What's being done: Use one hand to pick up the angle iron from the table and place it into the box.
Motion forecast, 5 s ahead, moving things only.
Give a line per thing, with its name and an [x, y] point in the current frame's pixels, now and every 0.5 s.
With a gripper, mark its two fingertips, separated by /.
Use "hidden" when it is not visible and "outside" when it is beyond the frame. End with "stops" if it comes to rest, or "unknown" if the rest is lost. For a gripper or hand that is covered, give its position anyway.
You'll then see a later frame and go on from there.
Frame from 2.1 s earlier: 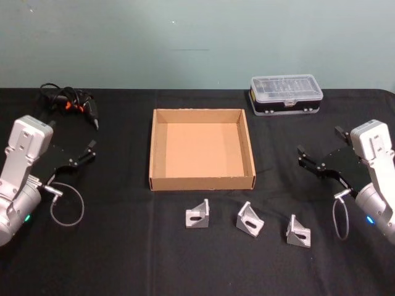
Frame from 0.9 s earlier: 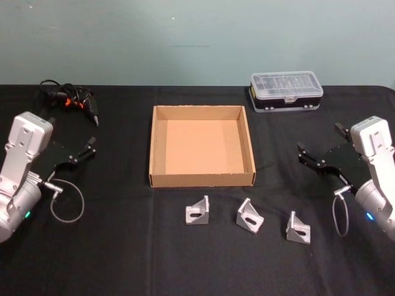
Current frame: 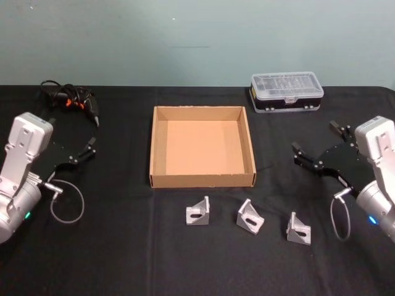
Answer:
silver angle bracket: [298, 229] [298, 229] [298, 229] [298, 229] [298, 229] [298, 229] [298, 228] [296, 221] [280, 179] [249, 139] [229, 126]
robot's right gripper: [297, 147]/[332, 126] [287, 185]/[315, 152] [296, 230]/[313, 189] [289, 246]/[305, 209] [284, 244]/[300, 208] [284, 244]/[300, 209] [287, 236]/[296, 216] [289, 231]/[296, 215] [268, 179]/[278, 163] [236, 141]/[247, 128] [218, 131]/[228, 119]

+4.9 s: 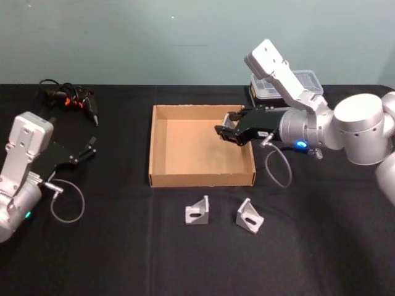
silver angle bracket: [230, 125] [225, 129] [207, 141] [204, 142] stops
robot's right gripper: [219, 130]/[229, 119] [215, 135]/[225, 124] [212, 136]/[227, 121] [209, 140]/[231, 117] [211, 139]/[233, 115] [222, 148]/[245, 121] [245, 182]/[268, 153] [249, 211]/[271, 180] [245, 222]/[266, 190] [239, 224]/[260, 193] [233, 226]/[254, 196]

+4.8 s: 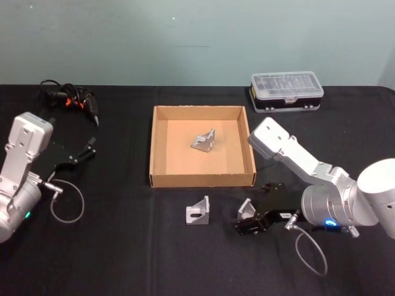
silver angle bracket: [249, 218] [249, 219] [249, 219] [248, 217] [245, 199] [237, 159] [232, 131] [232, 131] [231, 136] [226, 141] [223, 142]
robot's right gripper: [235, 224]/[256, 194] [233, 228]/[253, 198] [235, 224]/[251, 200] [238, 219]/[248, 205] [236, 205]/[246, 192] [226, 156]/[236, 143] [221, 124]/[233, 114] [221, 127]/[233, 119] [222, 127]/[234, 120] [216, 131]/[239, 116] [215, 133]/[241, 116]

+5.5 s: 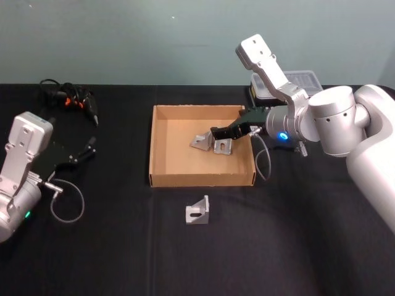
silver angle bracket: [198, 213] [198, 213] [198, 213] [198, 213] [198, 213] [198, 213] [198, 213] [198, 213] [198, 214] [196, 211] [192, 191]
robot's right gripper: [215, 133]/[241, 115] [212, 129]/[238, 111] [210, 141]/[235, 121] [207, 194]/[226, 164] [203, 223]/[217, 187] [199, 229]/[211, 193] [197, 227]/[209, 193] [197, 229]/[209, 195] [198, 223]/[207, 199] [200, 219]/[206, 203] [196, 199]/[202, 183]

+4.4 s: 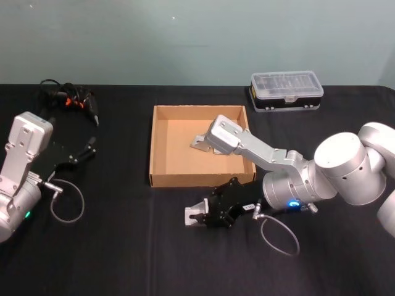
silver angle bracket: [197, 215] [193, 195] [191, 178] [191, 162] [190, 148] [192, 151] stops
robot's right gripper: [200, 219]/[206, 203] [198, 209]/[204, 193] [188, 164]/[195, 150] [184, 150]/[192, 138] [191, 150]/[200, 139] [191, 151]/[200, 139] [186, 157]/[204, 133] [187, 155]/[206, 130] [198, 143]/[221, 118] [224, 128]/[253, 106] [239, 121]/[273, 102]

